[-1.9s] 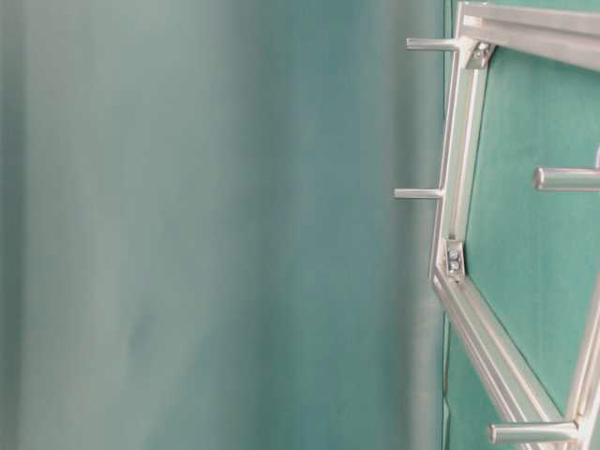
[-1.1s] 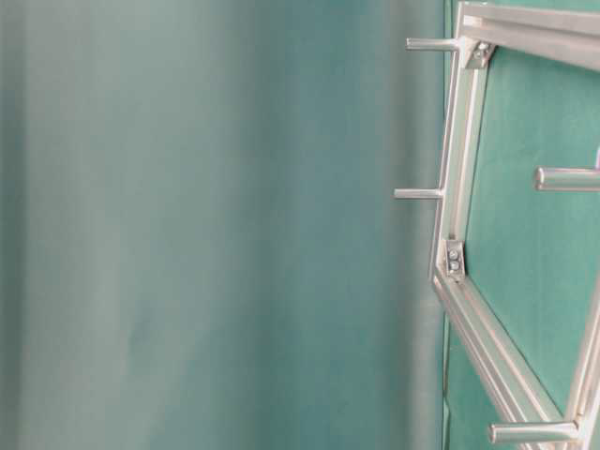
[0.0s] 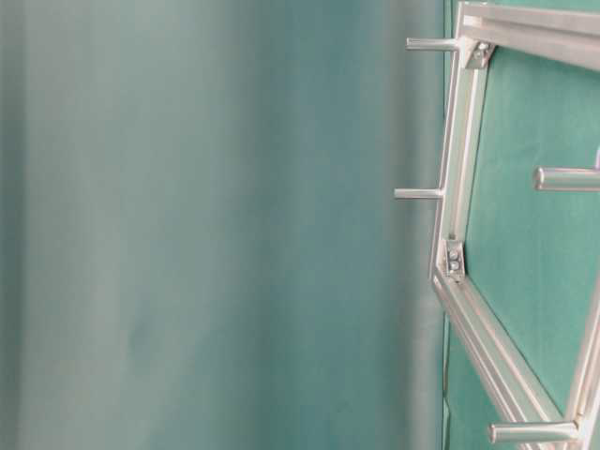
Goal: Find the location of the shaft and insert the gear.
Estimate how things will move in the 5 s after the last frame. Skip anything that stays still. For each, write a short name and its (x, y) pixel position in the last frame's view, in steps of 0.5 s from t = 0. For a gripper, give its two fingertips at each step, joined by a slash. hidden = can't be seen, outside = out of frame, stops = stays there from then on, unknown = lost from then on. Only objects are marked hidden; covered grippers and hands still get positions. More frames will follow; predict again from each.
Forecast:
large blue plastic gear: hidden hidden hidden hidden hidden hidden (487, 84) (507, 109) (527, 134) (531, 141) (533, 154)
black robot gripper: outside outside outside outside outside outside (472, 82)/(452, 92) (496, 114)/(473, 116) (521, 146)/(494, 140) (534, 148)/(503, 145) (531, 165)/(499, 159)

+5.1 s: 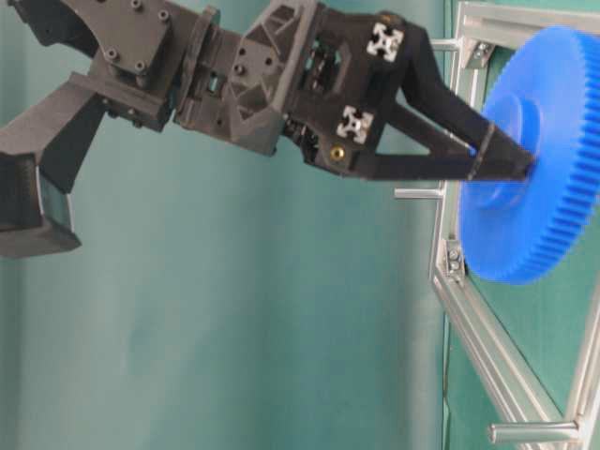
large blue plastic gear: (533, 156) (546, 197) (522, 213) (520, 196) (529, 178) (552, 171) (538, 180) (512, 188) (517, 186) (544, 172) (554, 167)
black robot gripper: (531, 168)/(499, 161) (545, 220)/(510, 204) (520, 239)/(489, 225) (518, 221)/(488, 209) (528, 198)/(497, 189) (557, 187)/(520, 184) (535, 198)/(503, 189) (506, 208)/(479, 196) (511, 207)/(483, 193) (543, 192)/(510, 180) (554, 186)/(521, 173)

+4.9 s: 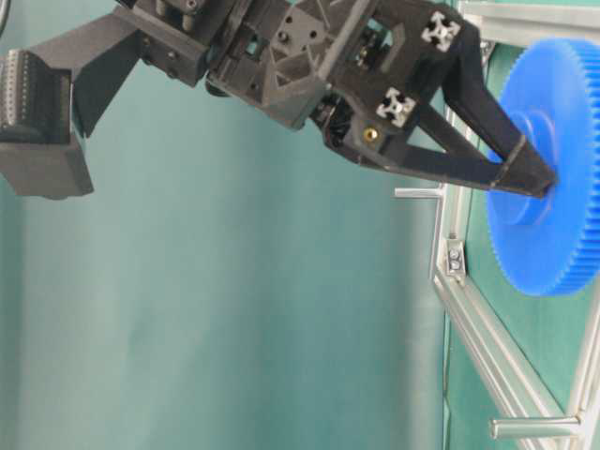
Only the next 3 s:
large blue plastic gear: (554, 167) (555, 166) (568, 167) (580, 167) (593, 167) (598, 167) (598, 168)
black robot gripper: (553, 186)/(520, 173) (555, 186)/(521, 173) (572, 187)/(536, 175) (589, 188)/(552, 176) (598, 189)/(569, 179) (598, 189)/(578, 181) (598, 184)/(547, 180)

